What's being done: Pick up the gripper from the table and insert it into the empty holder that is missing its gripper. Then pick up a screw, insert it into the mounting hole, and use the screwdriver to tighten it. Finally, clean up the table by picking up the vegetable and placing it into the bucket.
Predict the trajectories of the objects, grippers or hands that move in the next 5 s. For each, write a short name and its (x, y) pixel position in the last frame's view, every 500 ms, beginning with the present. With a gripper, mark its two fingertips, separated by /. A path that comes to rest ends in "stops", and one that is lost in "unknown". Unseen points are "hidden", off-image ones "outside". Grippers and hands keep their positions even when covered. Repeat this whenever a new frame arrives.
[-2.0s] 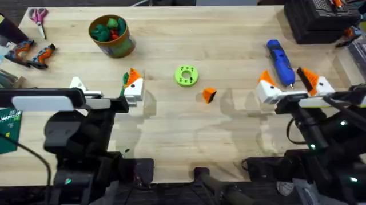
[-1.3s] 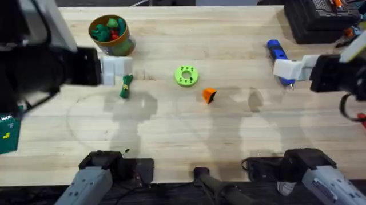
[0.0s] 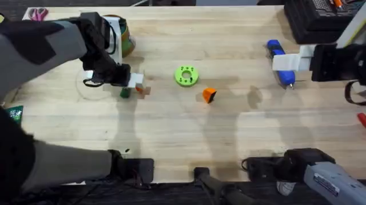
left gripper: (97, 86)/(141, 91) (113, 88)/(132, 90) (96, 81)/(140, 87) (94, 62)/(138, 66) (105, 50)/(140, 50) (110, 53)/(145, 55) (109, 61)/(152, 66) (109, 68)/(159, 77) (120, 71)/(170, 88) (131, 72)/(177, 97) (133, 72)/(178, 99)

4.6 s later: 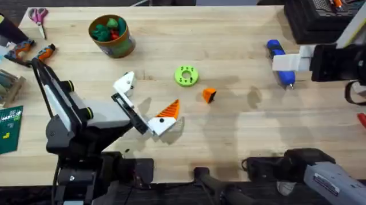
orange gripper finger: (209, 95) (209, 95) (209, 95) (209, 95) hidden hidden (201, 85) (188, 68) (174, 73) (158, 82) (150, 86)
right gripper: (274, 69)/(297, 64) (274, 69)/(297, 64) (262, 73)/(284, 67) (219, 88)/(241, 80) (205, 101)/(225, 87) (203, 101)/(215, 91) (200, 85)/(206, 83) (188, 64)/(195, 68) (176, 68)/(182, 73) (162, 77)/(167, 82) (154, 80)/(159, 85)

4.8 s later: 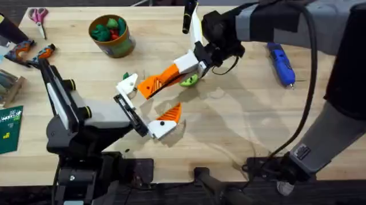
orange gripper finger: (152, 86) (146, 87) (144, 85) (141, 84) (139, 83) (136, 81) (134, 83) (134, 83) (134, 83) (140, 84) (144, 86)
left gripper: (136, 73)/(181, 102) (134, 73)/(180, 101) (134, 73)/(179, 100) (133, 73)/(178, 99) (132, 72)/(177, 98) (131, 72)/(177, 97) (129, 72)/(174, 96) (129, 72)/(174, 96) (130, 72)/(175, 96) (156, 77)/(180, 101) (161, 80)/(182, 106)
right gripper: (157, 80)/(162, 85) (150, 80)/(156, 85) (148, 77)/(154, 83) (144, 76)/(151, 81) (141, 75)/(147, 80) (137, 73)/(144, 79) (133, 74)/(141, 80) (133, 74)/(141, 80) (133, 74)/(141, 80) (137, 70)/(149, 76) (151, 63)/(166, 71)

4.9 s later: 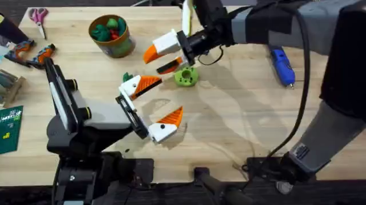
right gripper: (145, 63)/(157, 72) (177, 67)/(198, 67) (193, 77)/(214, 70) (190, 95)/(211, 82) (187, 100)/(205, 85) (183, 96)/(199, 82) (185, 91)/(196, 79) (186, 88)/(196, 77) (186, 86)/(195, 77) (187, 84)/(194, 77) (190, 79)/(193, 77)

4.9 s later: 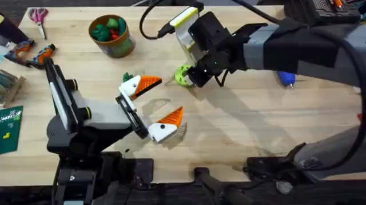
right gripper: (190, 80)/(193, 78) (189, 76)/(192, 74) (178, 63)/(180, 60) (159, 56)/(162, 54) (124, 75)/(127, 73) (126, 79)/(129, 77) (126, 83)/(129, 81) (131, 85)/(134, 83) stops

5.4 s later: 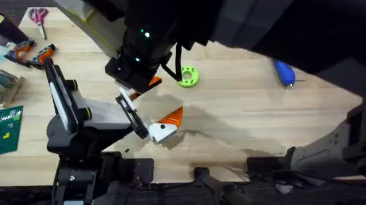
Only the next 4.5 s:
right gripper: (132, 85)/(135, 83) (132, 86)/(135, 84) (133, 87)/(136, 84) (132, 88)/(137, 84) (127, 94)/(140, 81) (121, 101)/(144, 76) (129, 86)/(152, 62) (154, 59)/(178, 37) (171, 54)/(195, 32) (188, 49)/(212, 28)

